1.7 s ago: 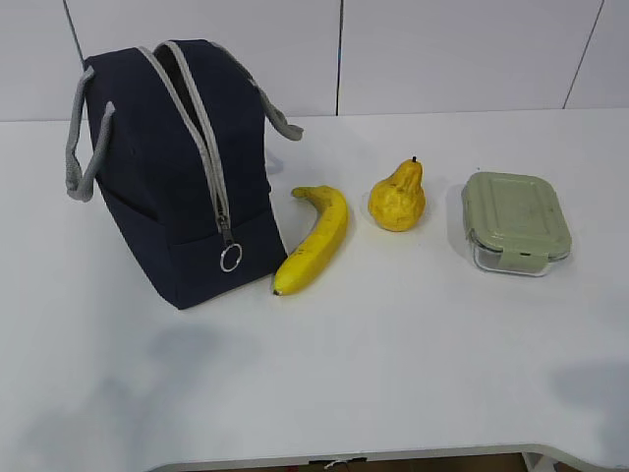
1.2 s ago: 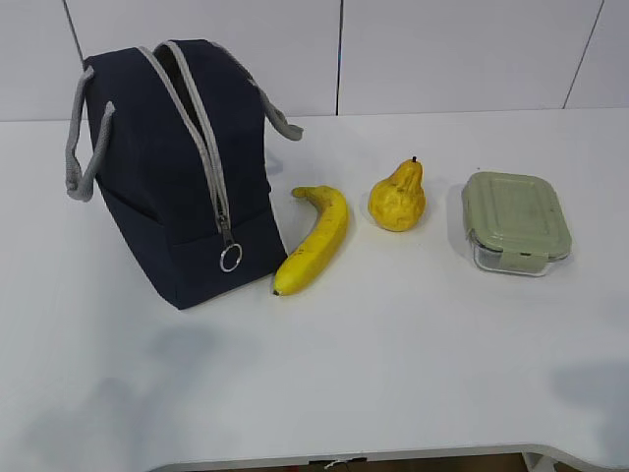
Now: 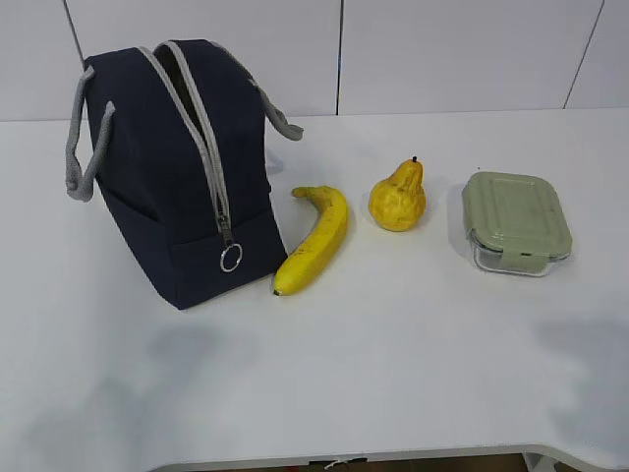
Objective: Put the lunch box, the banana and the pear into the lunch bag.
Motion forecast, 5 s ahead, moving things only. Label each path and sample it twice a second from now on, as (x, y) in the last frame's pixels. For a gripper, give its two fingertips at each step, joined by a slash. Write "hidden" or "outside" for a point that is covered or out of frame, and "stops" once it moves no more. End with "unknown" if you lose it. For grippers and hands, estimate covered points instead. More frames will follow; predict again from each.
robot's right gripper: outside outside outside outside (605, 147)/outside (619, 138)/outside (597, 127)/(615, 158) (588, 149)/(602, 180) (580, 173)/(591, 208) (584, 183)/(593, 220) (582, 188)/(590, 223)

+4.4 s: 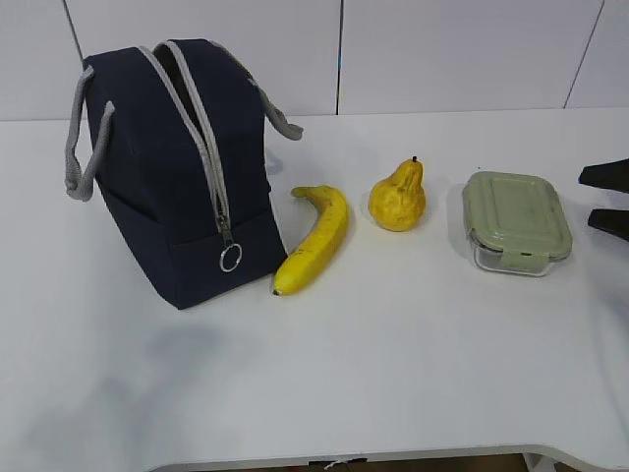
glass lunch box with green lid: (517, 223) (517, 223) (517, 223) (517, 223) (517, 223) (515, 223) (508, 223) (501, 222) (500, 222) (499, 222) (502, 215)
robot's right gripper: (587, 178)/(596, 215) (582, 187)/(591, 222) (577, 200)/(585, 236) (557, 200)/(565, 235) (545, 201)/(554, 235) (545, 201)/(554, 235) (531, 202)/(541, 236) (533, 207)/(540, 231) stops

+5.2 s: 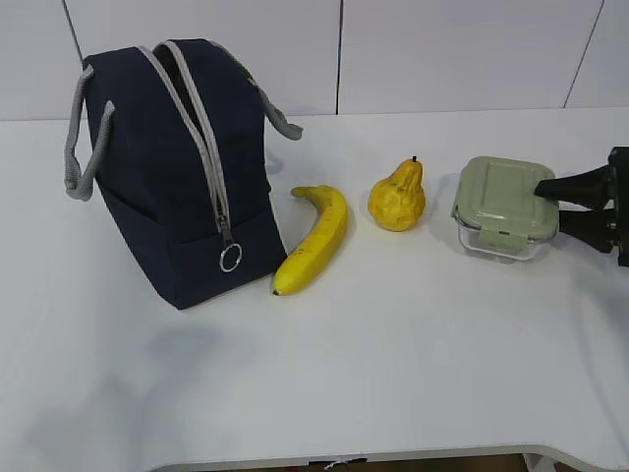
navy lunch bag: (183, 174) (183, 174) (183, 174) (183, 174) (183, 174) (185, 174) (187, 177) (188, 186) (190, 195) (191, 202) (191, 202)
glass lunch box with green lid: (505, 208) (514, 178) (523, 155) (530, 121) (495, 49) (458, 23) (422, 9) (386, 22) (350, 34) (304, 44) (230, 49)
robot's left gripper: outside outside outside outside outside/(8, 56) (98, 116)/(128, 90) (121, 128)/(155, 102) (142, 129)/(148, 123) (159, 153)/(161, 152) (126, 150)/(128, 149) (126, 150)/(128, 150)
robot's right gripper: (542, 191)/(548, 215) (553, 160)/(558, 188) (564, 133)/(567, 162) (574, 103)/(576, 135) (536, 14)/(539, 49) outside/(490, 1) outside/(474, 1) outside/(474, 6) outside/(426, 18) outside/(350, 17) outside/(283, 25)

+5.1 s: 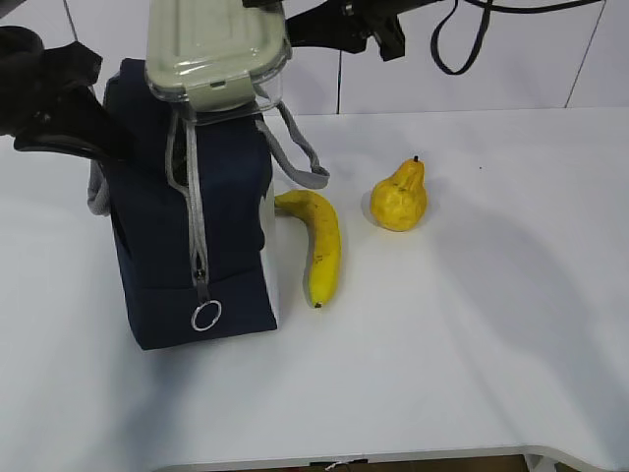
navy lunch bag: (191, 202) (192, 203) (193, 204) (194, 205) (194, 206) (193, 207) (186, 210) (179, 212) (174, 212) (123, 211) (114, 212)
glass lunch box with green lid: (218, 49) (215, 95) (211, 140) (208, 180) (206, 197) (204, 214) (199, 227) (193, 236) (188, 238) hidden hidden
robot's left gripper: (126, 150)/(128, 150) (126, 150)/(128, 150) (126, 150)/(128, 150) (126, 150)/(128, 149) (126, 150)/(128, 149) (126, 151)/(128, 151) (119, 163)/(121, 162) (106, 166)/(109, 166) (93, 168)/(95, 168) (5, 152)/(8, 151) (1, 161)/(4, 160)
robot's right gripper: outside/(274, 32) (251, 62)/(279, 84) (208, 114)/(240, 116) (187, 169)/(217, 162) (184, 174)/(211, 162) (182, 193)/(210, 179) (162, 172)/(191, 156) (207, 124)/(232, 103) (245, 102)/(271, 81) (283, 71)/(311, 52) (334, 118)/(364, 101)

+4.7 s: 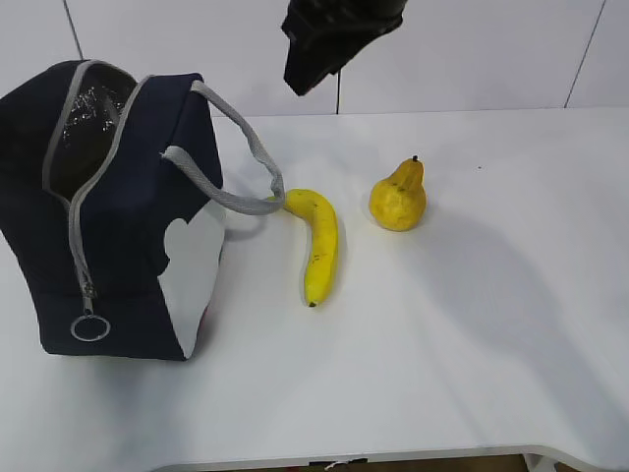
navy lunch bag: (110, 210) (117, 213) (120, 213) (122, 212) (126, 211) stops
yellow banana: (317, 240) (317, 240) (317, 240) (317, 240) (317, 240) (317, 240) (320, 241) (321, 240) (329, 226) (347, 180) (358, 107)
robot's left gripper: outside (20, 156)/(22, 155) (31, 150)/(32, 149) (33, 148)/(35, 147) (37, 144)/(38, 143) (40, 141)/(42, 140) stops
robot's right gripper: (299, 90)/(328, 71) (338, 142)/(369, 128) (315, 191)/(362, 177) (309, 214)/(355, 208) (302, 218)/(346, 214) (302, 230)/(345, 225) (308, 233)/(339, 230) (309, 216)/(332, 214) (318, 213)/(338, 210) (340, 152)/(361, 147) (361, 77)/(385, 73)

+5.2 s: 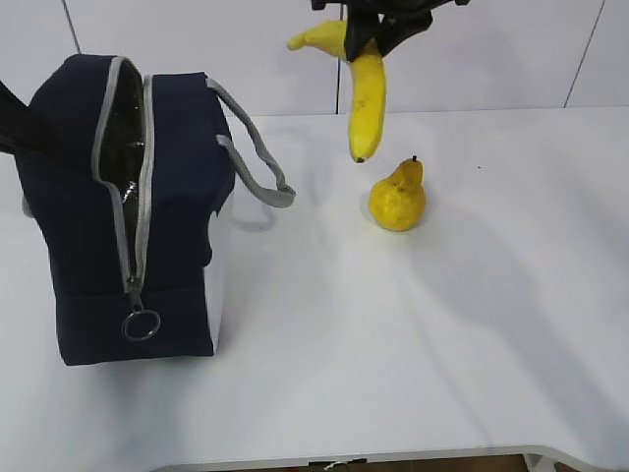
navy lunch bag: (128, 210) (131, 209) (134, 208) (134, 210) (141, 210) stops
yellow banana: (360, 81) (278, 91) (196, 102) (188, 146) (174, 196) (171, 194) (169, 192) stops
robot's left gripper: (43, 143)/(45, 141) (46, 140)/(48, 139) (50, 137)/(52, 135) (51, 138)/(52, 137) (52, 137)/(54, 135) (56, 132)/(58, 130) stops
robot's right gripper: (350, 54)/(374, 52) (232, 45)/(258, 57) (192, 69)/(220, 81) (181, 116)/(209, 122) (161, 168)/(188, 171) (156, 141)/(183, 145) (149, 139)/(188, 144) (169, 83)/(209, 82) (207, 72)/(242, 62) (265, 20)/(301, 13) (362, 73)/(395, 64)

